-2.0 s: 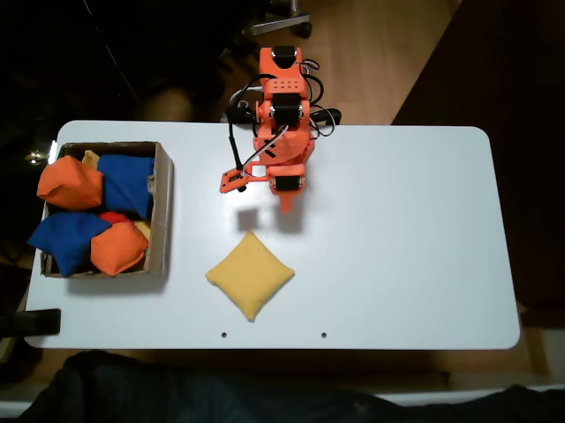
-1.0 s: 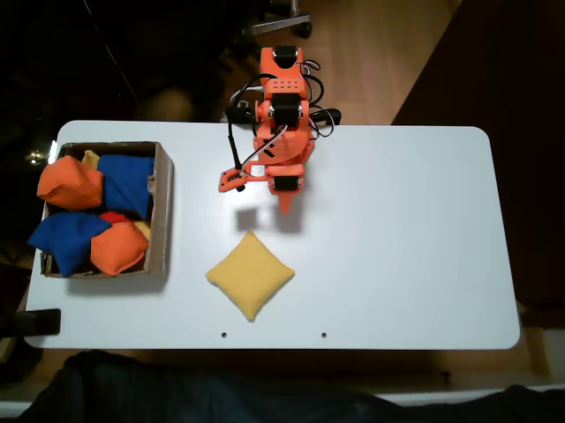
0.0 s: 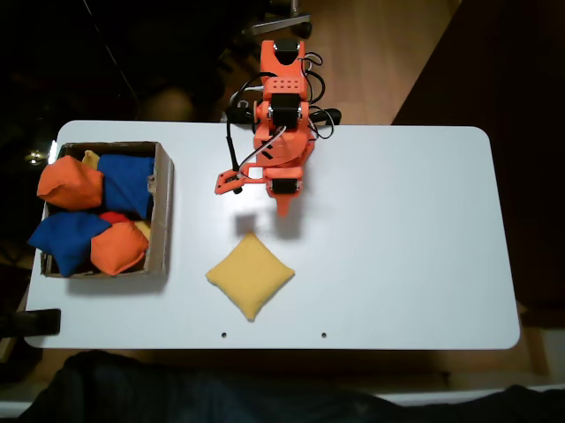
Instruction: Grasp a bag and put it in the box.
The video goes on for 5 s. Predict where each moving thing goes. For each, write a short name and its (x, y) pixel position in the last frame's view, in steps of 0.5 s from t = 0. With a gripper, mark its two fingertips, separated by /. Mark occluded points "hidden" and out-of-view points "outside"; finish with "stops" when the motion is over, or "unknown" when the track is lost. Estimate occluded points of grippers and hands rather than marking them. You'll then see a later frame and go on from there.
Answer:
gripper: (283, 216)/(283, 217) (281, 221)/(281, 221) (276, 224)/(276, 224) (271, 227)/(271, 227) (262, 234)/(262, 234) (256, 243)/(256, 243) (252, 249)/(252, 249) (246, 252)/(246, 252) stops

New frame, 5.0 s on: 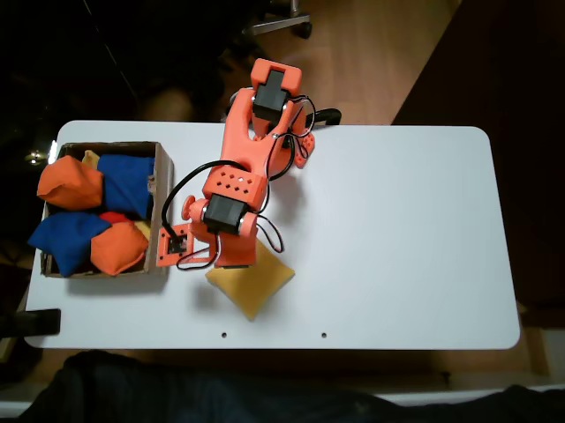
gripper: (244, 253)/(244, 253) (240, 254)/(240, 254) (240, 254)/(242, 256) (235, 248)/(253, 270) (233, 248)/(257, 273) (232, 249)/(262, 275) (229, 245)/(273, 280) (233, 246)/(271, 286) (247, 247)/(273, 295) (251, 245)/(269, 296) (252, 245)/(273, 294)

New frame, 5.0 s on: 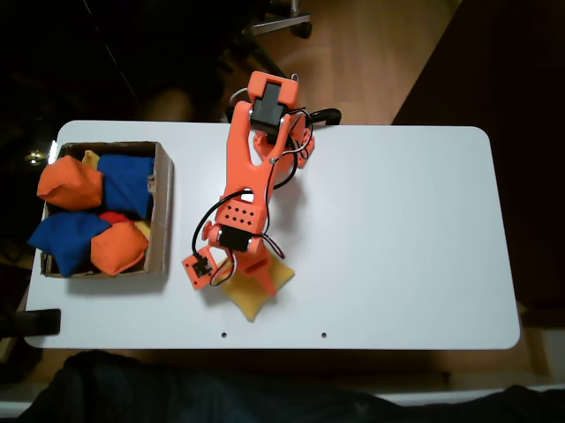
gripper: (252, 245)/(273, 294) (244, 239)/(270, 288) (233, 242)/(270, 285) (228, 250)/(268, 288) (231, 254)/(272, 290) (235, 257)/(278, 290) (230, 254)/(272, 288) (227, 253)/(269, 287) (234, 253)/(276, 285) (237, 254)/(276, 284) (238, 260)/(273, 290)

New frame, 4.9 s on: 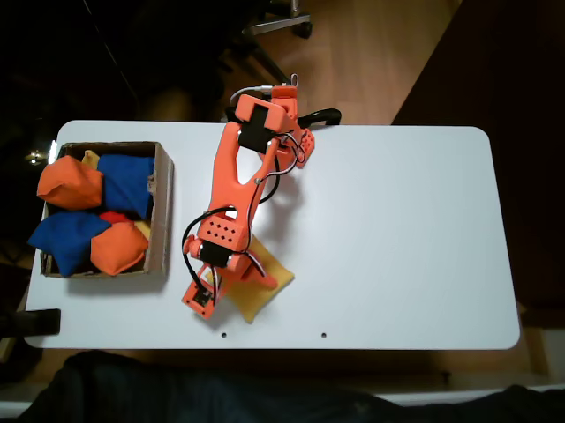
yellow bean bag: (250, 278) (248, 282) (244, 284) (238, 282) (235, 281) (232, 279) (230, 281) (227, 283) (219, 280) (200, 260) (181, 240)
gripper: (238, 258)/(275, 288) (237, 265)/(266, 291) (236, 269)/(255, 286) (235, 272)/(244, 279) (234, 271)/(242, 279) (237, 274)/(242, 281) (236, 277)/(240, 284) (234, 280)/(237, 288) (229, 282)/(232, 289) (217, 269)/(218, 277) (193, 239)/(191, 246)

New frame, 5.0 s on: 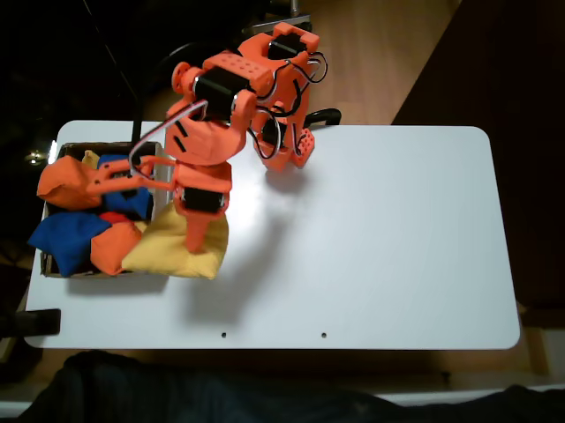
yellow bean bag: (181, 240) (148, 215) (114, 191) (94, 178) (94, 183) (90, 181) (88, 180) (88, 180) (87, 186) (88, 191) (95, 191)
gripper: (193, 239)/(191, 246) (155, 209)/(150, 215) (121, 182)/(113, 186) (103, 179)/(94, 182) (103, 184)/(94, 187) (99, 182)/(90, 185) (96, 177)/(87, 181) (96, 179)/(87, 182) (92, 179)/(76, 185) (90, 179)/(70, 187) (114, 186)/(94, 197)

